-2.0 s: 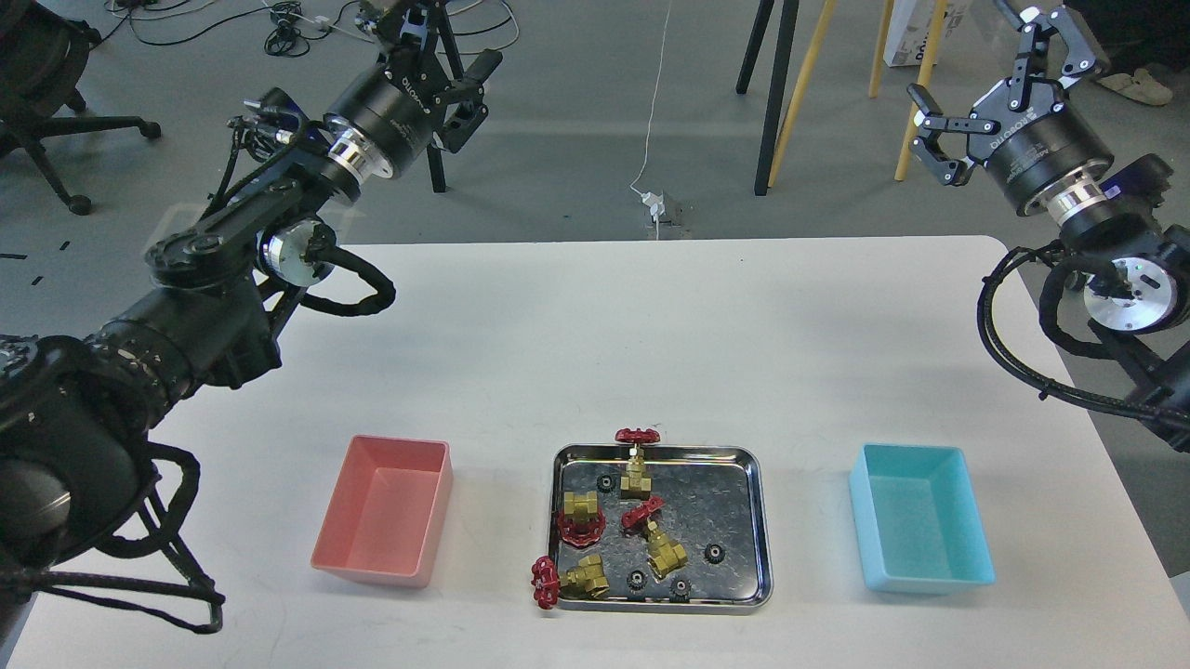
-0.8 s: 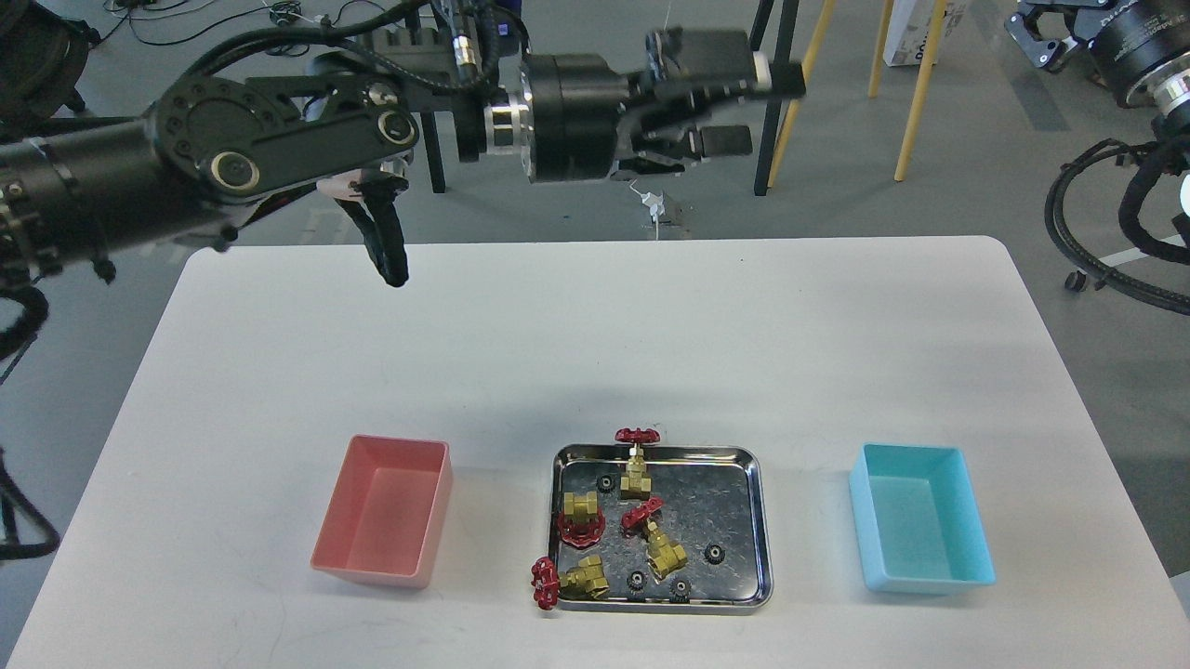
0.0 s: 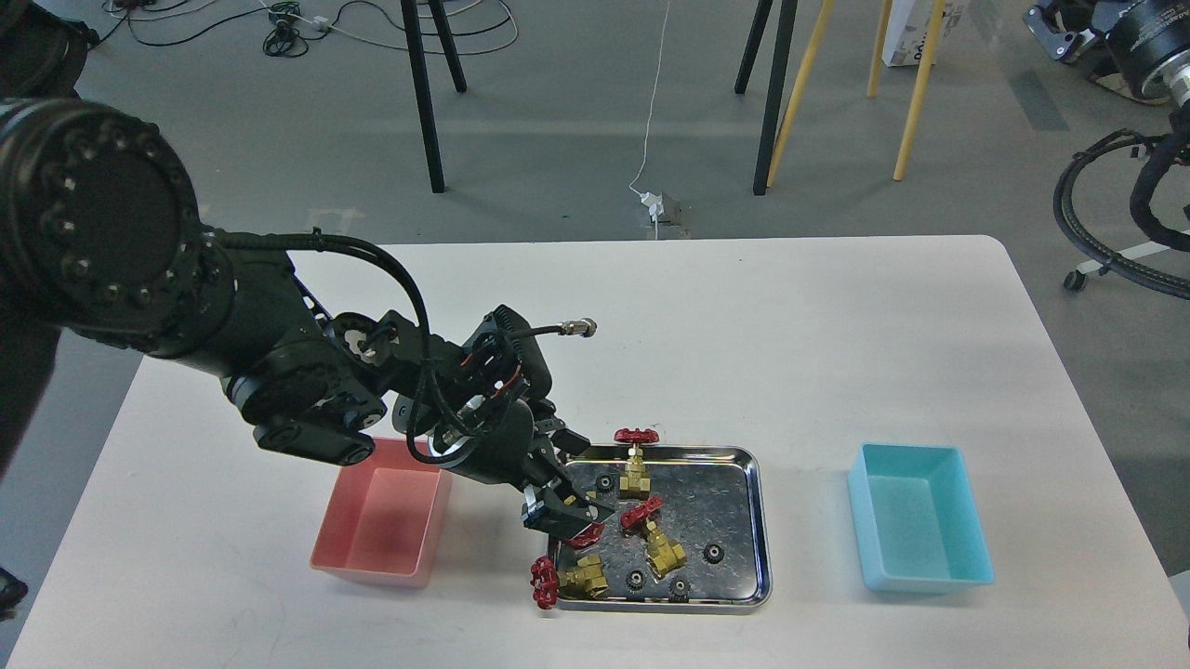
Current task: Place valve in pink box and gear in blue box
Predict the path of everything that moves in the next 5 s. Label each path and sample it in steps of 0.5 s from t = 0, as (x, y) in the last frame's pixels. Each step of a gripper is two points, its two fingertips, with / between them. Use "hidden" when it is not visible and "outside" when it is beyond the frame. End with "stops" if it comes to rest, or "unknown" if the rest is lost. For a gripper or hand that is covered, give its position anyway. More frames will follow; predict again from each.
brass valve with red handwheel: (580, 520) (580, 520) (580, 520) (570, 497) (560, 473) (540, 436) (441, 470) (402, 491) stops
robot's left gripper: (588, 515)/(565, 455) (581, 522)/(559, 473) (581, 520)/(564, 482) (577, 516)/(571, 502) (581, 510)/(578, 503) (524, 423)/(520, 416) (387, 464)/(383, 457) (391, 488)/(387, 481) (402, 496)/(383, 466) (427, 352)/(387, 323) (587, 20)/(595, 105)
robot's right gripper: outside outside outside outside outside outside outside outside outside outside/(793, 49) (658, 403)/(710, 365)

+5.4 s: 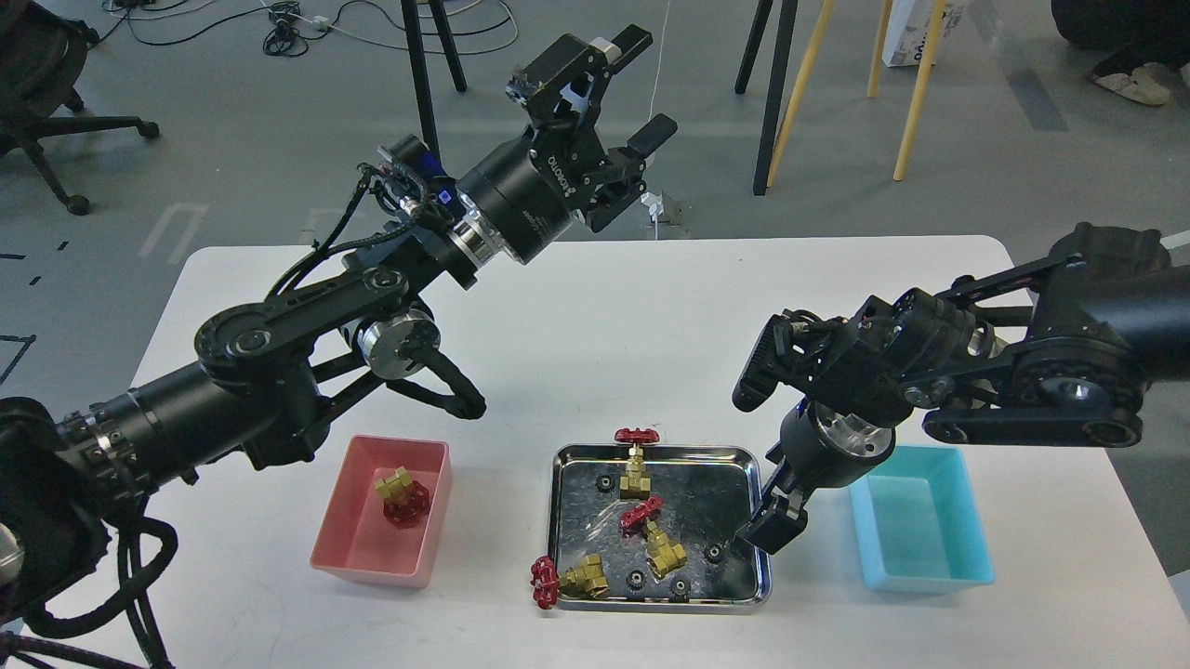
small black gear: (714, 552) hidden hidden hidden hidden hidden hidden hidden (721, 491) (767, 453) (879, 453)
robot's left gripper: (653, 73)/(673, 152) (680, 106)/(694, 180) (674, 112)/(689, 186) stops
robot's right gripper: (743, 530)/(768, 470) (727, 574)/(736, 523) (722, 562)/(727, 515) (728, 567)/(734, 522) (725, 570)/(731, 527) (721, 570)/(726, 535) (723, 567)/(726, 547) (720, 564)/(722, 550) (708, 509)/(711, 495) (739, 469)/(742, 455) (940, 465)/(947, 451)

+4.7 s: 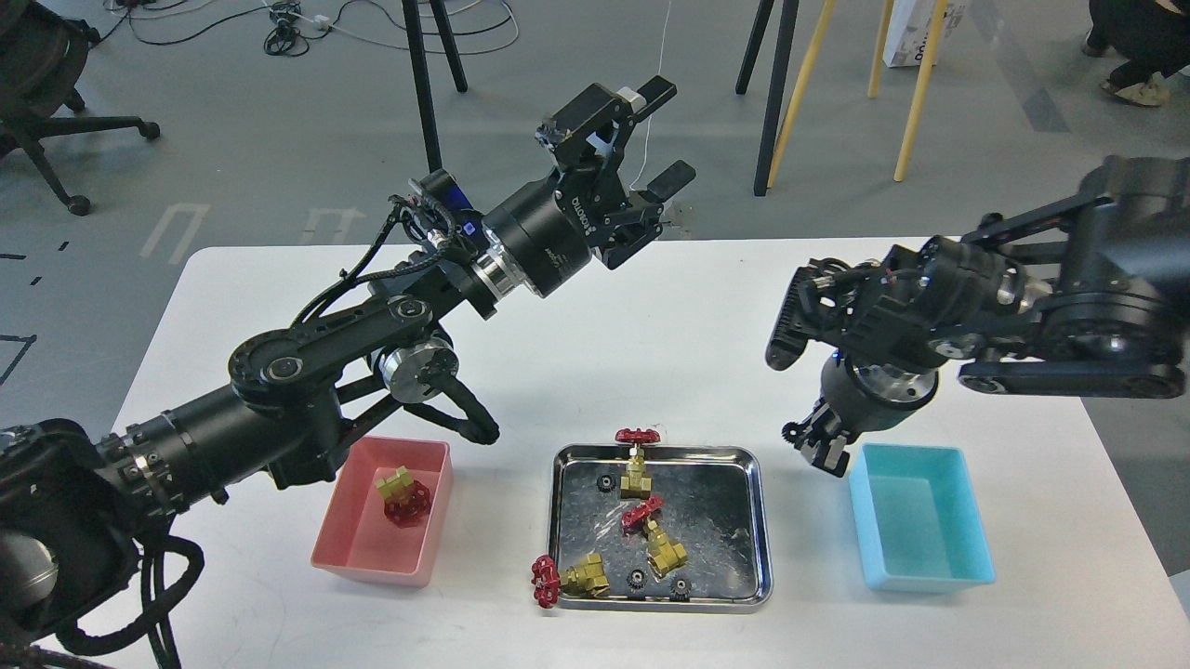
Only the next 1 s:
small black gear: (792, 433) (891, 480) (920, 544)
robot's right gripper: (804, 447)/(809, 434) (977, 493)/(986, 479) (920, 498)/(954, 451)

